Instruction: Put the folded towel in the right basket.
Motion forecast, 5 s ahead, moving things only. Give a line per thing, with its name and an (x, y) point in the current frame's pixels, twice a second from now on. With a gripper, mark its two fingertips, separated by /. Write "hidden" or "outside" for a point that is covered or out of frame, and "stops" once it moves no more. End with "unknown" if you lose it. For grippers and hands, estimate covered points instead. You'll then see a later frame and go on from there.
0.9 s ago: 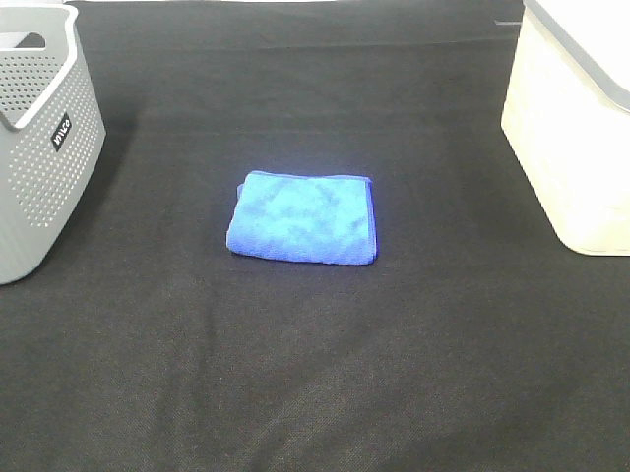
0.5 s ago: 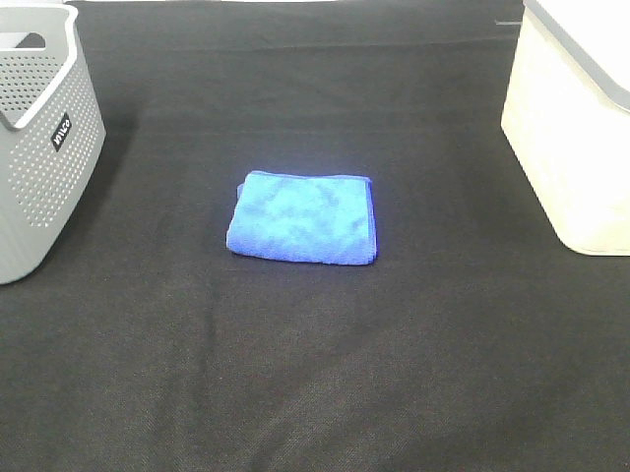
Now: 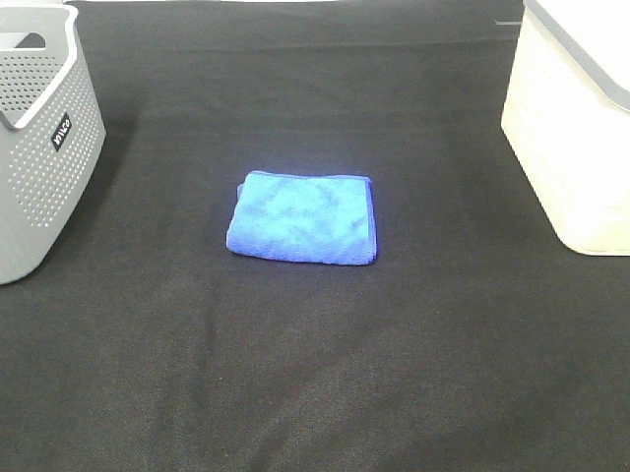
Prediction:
black robot gripper: outside outside outside outside outside outside outside outside (408, 105)/(495, 140) (372, 131)/(451, 163) (331, 162)/(401, 191)

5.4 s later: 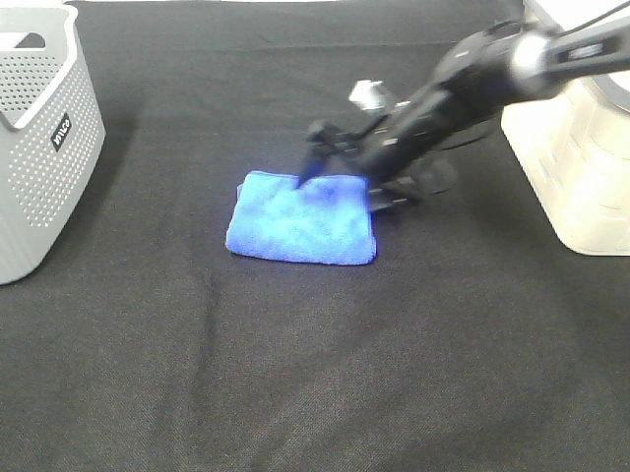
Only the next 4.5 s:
folded blue towel: (303, 218) (270, 224) (340, 34) hidden (626, 22) hidden hidden hidden hidden hidden
black robot gripper: (297, 186)/(360, 212) (275, 218)/(292, 223) outside outside outside outside outside outside outside outside

